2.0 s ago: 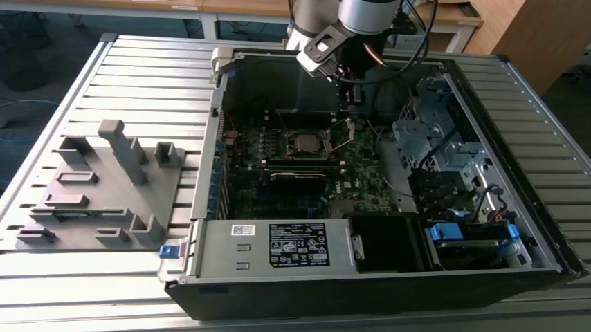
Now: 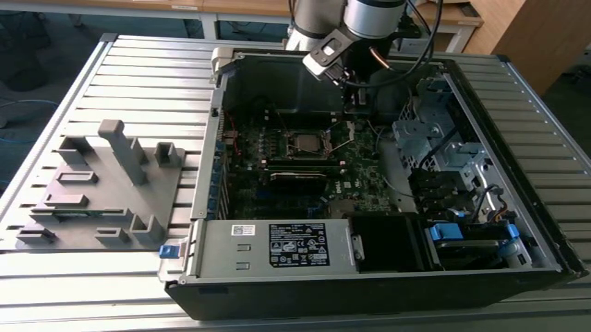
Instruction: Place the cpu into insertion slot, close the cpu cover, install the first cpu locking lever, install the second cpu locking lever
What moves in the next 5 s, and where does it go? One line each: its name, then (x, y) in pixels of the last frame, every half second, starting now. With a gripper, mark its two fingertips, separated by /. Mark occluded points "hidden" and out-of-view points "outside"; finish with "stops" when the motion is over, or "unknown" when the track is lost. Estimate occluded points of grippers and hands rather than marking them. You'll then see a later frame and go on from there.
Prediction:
gripper: (346, 119)/(346, 119) (349, 120)/(349, 119) (353, 120)/(353, 120) (357, 120)/(357, 120) (360, 120)/(360, 120) (362, 121)/(362, 121) (362, 123)/(362, 122) stops

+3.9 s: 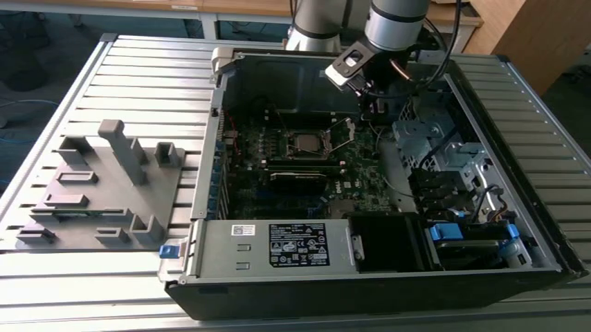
metal CPU socket cover: (340, 135) (340, 135) (340, 135) (339, 134) (338, 133) (335, 132) (331, 131) (323, 134) (310, 142) stops
gripper: (363, 125)/(362, 125) (362, 126)/(362, 126) (362, 127)/(362, 127) (362, 127)/(362, 127) (358, 127)/(358, 127) (352, 127)/(352, 127) (345, 127)/(345, 127) (337, 127)/(337, 127) (327, 127)/(327, 127) (319, 127)/(319, 127) (318, 127)/(318, 127)

